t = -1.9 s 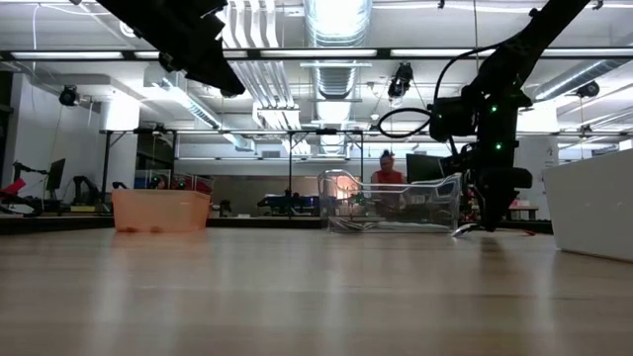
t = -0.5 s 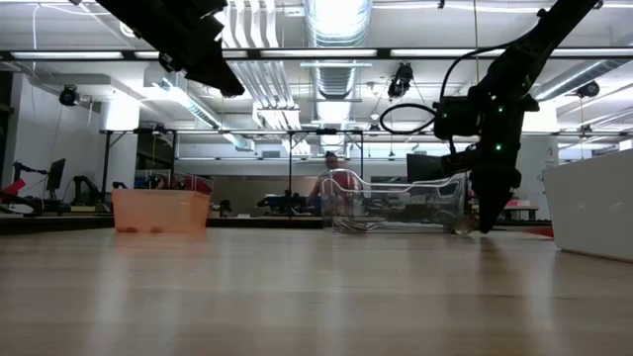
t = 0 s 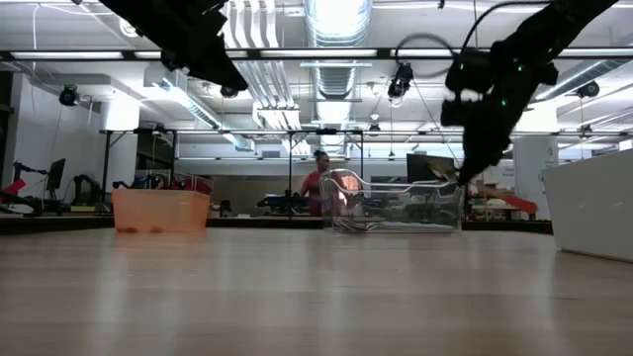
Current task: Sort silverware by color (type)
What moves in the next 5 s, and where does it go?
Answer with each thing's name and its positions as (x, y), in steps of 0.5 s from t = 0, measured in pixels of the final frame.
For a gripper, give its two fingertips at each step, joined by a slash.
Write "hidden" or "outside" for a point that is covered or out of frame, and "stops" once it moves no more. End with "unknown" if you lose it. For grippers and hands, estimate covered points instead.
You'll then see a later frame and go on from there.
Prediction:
metal spoon with red handle: (485, 191) (436, 149) (387, 106) (338, 64) (320, 65) (318, 62) (318, 62) (318, 63) (317, 64) (313, 66) (310, 67)
robot's left gripper: (242, 88)/(244, 88) (254, 88)/(256, 87) (284, 65)/(286, 63) (295, 39)/(297, 35) (281, 50)/(292, 44) (298, 59)/(315, 55) (308, 71)/(325, 69) (311, 69)/(324, 67) (313, 69)/(322, 68) (316, 71)/(319, 70) (316, 70)/(316, 70)
robot's right gripper: (459, 186)/(459, 186) (388, 99)/(388, 99) (361, 44)/(361, 44) (337, 52)/(337, 52) (319, 54)/(319, 54) (317, 49)/(317, 49) (317, 49)/(317, 49) (317, 50)/(317, 50) (317, 50)/(317, 50) (316, 54)/(316, 54) (314, 56)/(316, 59)

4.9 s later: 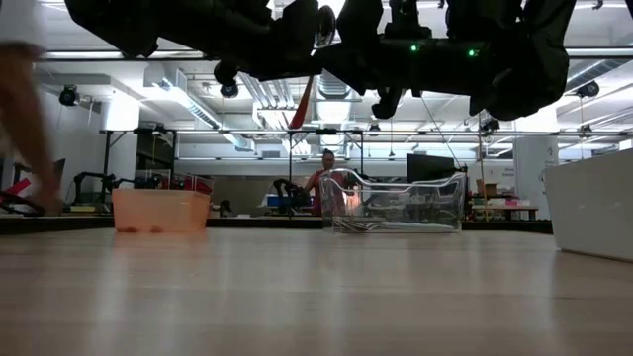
metal spoon with red handle: (312, 67) (302, 65) (250, 89) (198, 133) (176, 159) (171, 172) (165, 186) (164, 190) (181, 160) (194, 139) (206, 131)
robot's left gripper: (317, 70)/(317, 70) (311, 64)/(311, 64) (260, 83)/(260, 83) (203, 137)/(203, 137) (173, 164)/(173, 164) (165, 185)/(165, 185) (160, 195)/(160, 195) (162, 194)/(162, 194) (184, 166)/(184, 166) (199, 144)/(199, 144) (210, 135)/(210, 135)
robot's right gripper: (315, 57)/(315, 58) (312, 52)/(319, 63) (333, 57)/(341, 65) (360, 81)/(366, 84) (368, 104)/(374, 103) (370, 108)/(374, 106) stops

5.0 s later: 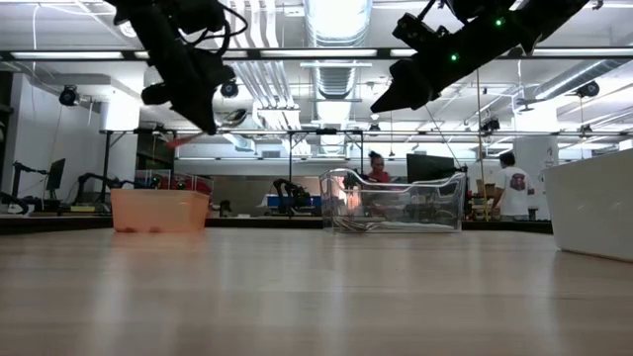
metal spoon with red handle: (206, 131) (190, 147) (179, 168) (171, 180) (167, 186) (163, 191) (161, 198) (160, 209) (159, 217) (159, 220) (159, 223)
robot's left gripper: (210, 135)/(210, 135) (193, 149)/(193, 149) (180, 174)/(180, 174) (168, 187)/(169, 187) (169, 189)/(169, 189) (162, 198)/(162, 198) (161, 201)/(161, 201) (162, 213)/(162, 213) stops

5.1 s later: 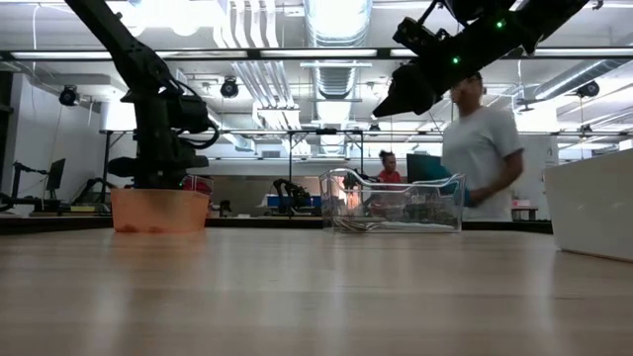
robot's left gripper: (160, 214)/(166, 213) (177, 182)/(183, 181) (223, 126)/(227, 123) (239, 102)/(241, 97) (238, 105)/(240, 100) (239, 102)/(240, 96) (239, 102)/(240, 96) (242, 82)/(243, 74) (242, 71)/(243, 63) (245, 62)/(245, 54) (251, 33)/(251, 27)
robot's right gripper: (374, 114)/(376, 112) (374, 115)/(376, 113) (382, 131)/(386, 132) (365, 123)/(368, 125) (353, 180)/(353, 180) (334, 189)/(334, 189) (367, 154)/(368, 154) (418, 82)/(419, 83) (476, 48)/(477, 51) outside outside

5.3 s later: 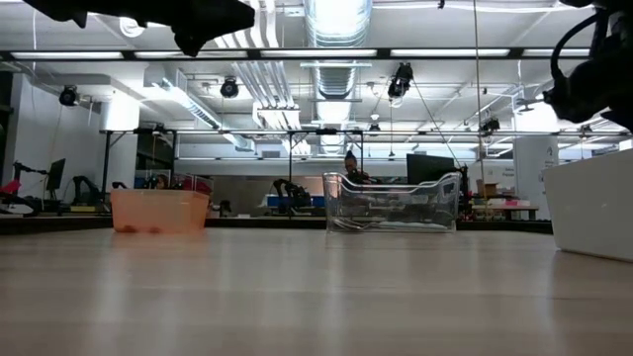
robot's left gripper: (253, 21)/(253, 15) (252, 29)/(252, 24) (251, 33)/(252, 27) (251, 35)/(252, 30) stops

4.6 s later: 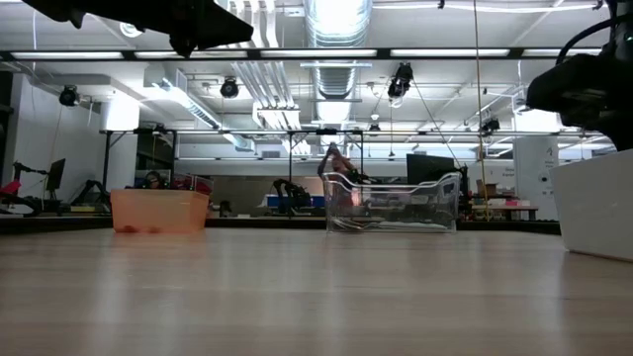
robot's left gripper: (250, 37)/(252, 33) (250, 38)/(251, 35) (250, 38)/(251, 35) (250, 36)/(251, 29) outside (221, 13)/(215, 5) (209, 18)/(204, 11) (188, 45)/(184, 39) (173, 77)/(172, 75) (131, 22)/(131, 22) (129, 48)/(129, 48)
robot's right gripper: outside outside outside (547, 109)/(548, 119) (433, 23)/(429, 31) (421, 11)/(415, 16) (435, 27)/(430, 32) (490, 48)/(483, 53) (496, 91)/(492, 94) (506, 101)/(501, 103) (498, 108)/(495, 109)

